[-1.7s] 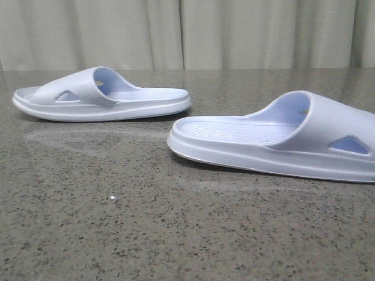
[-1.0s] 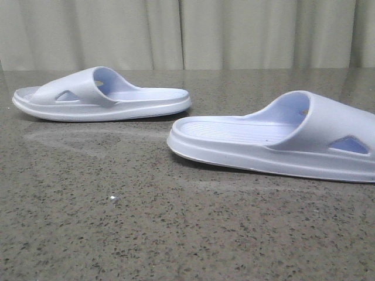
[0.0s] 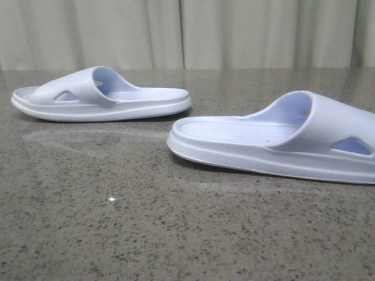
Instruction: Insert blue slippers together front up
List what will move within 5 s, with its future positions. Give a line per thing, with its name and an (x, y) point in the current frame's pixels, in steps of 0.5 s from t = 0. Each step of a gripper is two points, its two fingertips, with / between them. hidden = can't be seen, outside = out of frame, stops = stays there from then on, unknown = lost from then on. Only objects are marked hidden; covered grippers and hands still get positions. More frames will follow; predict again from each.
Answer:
light blue slipper: (101, 98) (101, 98) (101, 98) (101, 98) (101, 98) (101, 98) (101, 98) (101, 97) (97, 89) (59, 62) (77, 22)
light blue slipper: (292, 142) (292, 142) (292, 142) (292, 142) (284, 137) (277, 133) (277, 133) (277, 132) (278, 129) (263, 25) (235, 9)
left gripper: outside outside outside outside outside outside (37, 77)/(6, 98) (45, 80)/(20, 95) (34, 62)/(13, 72) outside outside
right gripper: outside outside outside outside outside outside outside outside outside (360, 5)/(374, 16) (329, 5)/(346, 15)

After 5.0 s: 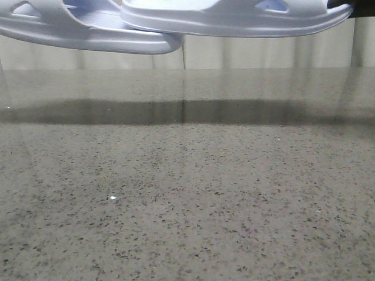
light blue slipper: (77, 21) (92, 41) (102, 56) (97, 50) (96, 50) (102, 73) (114, 89) (125, 105) (128, 108) stops
light blue slipper: (234, 8) (217, 31) (197, 50) (174, 56) (171, 57) (181, 80) (189, 83) (197, 86) stops
left gripper: outside outside (38, 0)/(20, 1) (40, 0)/(22, 1) (36, 0)/(18, 3) (41, 25)/(16, 35) (31, 15)/(12, 27) (20, 5)/(8, 18) outside outside outside
right gripper: (328, 5)/(346, 15) (305, 29)/(322, 40) (276, 50)/(292, 62) (228, 60)/(242, 69) (224, 60)/(239, 74) (273, 15)/(279, 36) (276, 16)/(281, 32) (279, 18)/(283, 29) (289, 0)/(292, 9) outside outside

